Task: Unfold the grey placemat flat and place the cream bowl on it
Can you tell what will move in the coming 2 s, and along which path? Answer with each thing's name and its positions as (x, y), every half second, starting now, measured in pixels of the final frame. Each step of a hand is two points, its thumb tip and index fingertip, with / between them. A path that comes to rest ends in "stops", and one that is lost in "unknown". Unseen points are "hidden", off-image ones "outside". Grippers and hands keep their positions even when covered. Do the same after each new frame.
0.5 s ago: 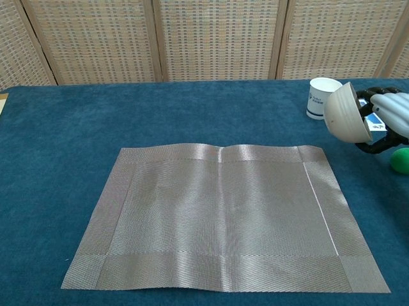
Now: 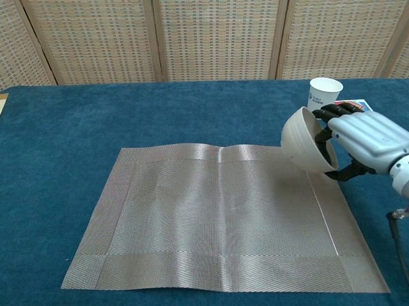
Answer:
cream bowl: (308, 141) (280, 167) (261, 182) (251, 189) (247, 187)
five-fingered robot hand: (326, 173)/(330, 162) (303, 196)/(300, 182) (287, 209)/(271, 182) (323, 179)/(297, 129) (405, 170)/(381, 96)

